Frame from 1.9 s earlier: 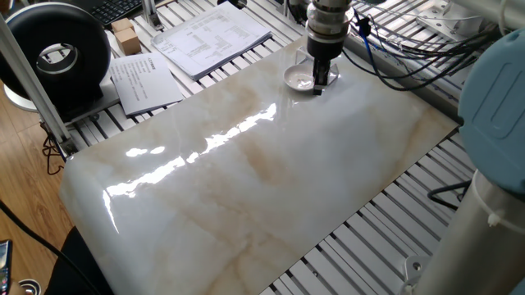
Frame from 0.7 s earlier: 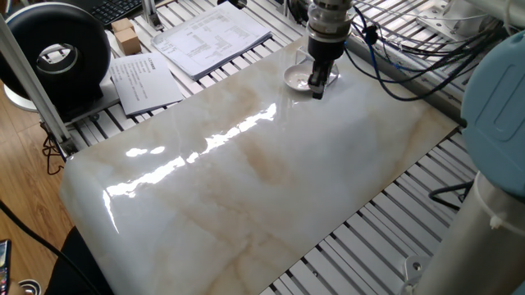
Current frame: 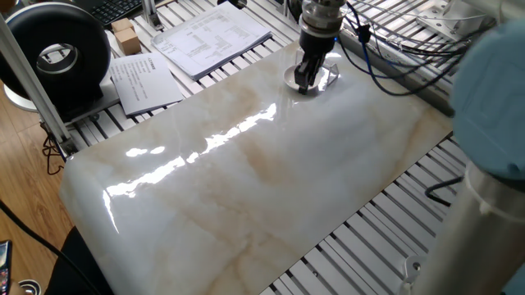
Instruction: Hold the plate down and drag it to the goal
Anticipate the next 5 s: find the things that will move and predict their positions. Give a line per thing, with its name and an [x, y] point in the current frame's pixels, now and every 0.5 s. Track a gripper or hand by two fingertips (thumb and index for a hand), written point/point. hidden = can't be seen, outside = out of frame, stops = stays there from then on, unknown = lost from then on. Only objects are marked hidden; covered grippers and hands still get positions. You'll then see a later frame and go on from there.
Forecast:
gripper: [300, 94]/[308, 85] [299, 87]/[306, 79] [299, 86]/[306, 78] [297, 86]/[306, 75] [292, 85]/[300, 75] [287, 86]/[293, 79] [286, 87]/[291, 81] [286, 89]/[290, 83] [289, 86]/[291, 84] [294, 83]/[295, 81] [297, 81]/[298, 78]

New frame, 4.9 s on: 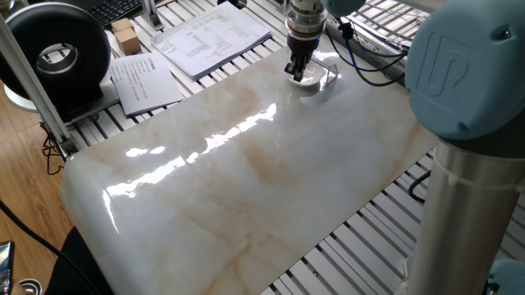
small white plate: [306, 72] [306, 73] [306, 73] [309, 72] [312, 70] [316, 66] [312, 68] [311, 69] [312, 69] [313, 68] [315, 67]
human hand: [4, 286]/[16, 288] [8, 285]/[23, 283] [10, 283]/[16, 266] [12, 280]/[14, 257] [17, 277]/[16, 249] [34, 277]/[39, 247] [34, 276]/[39, 248] [31, 277]/[38, 250] [27, 279]/[34, 252] [22, 281]/[30, 255] [20, 282]/[27, 256]

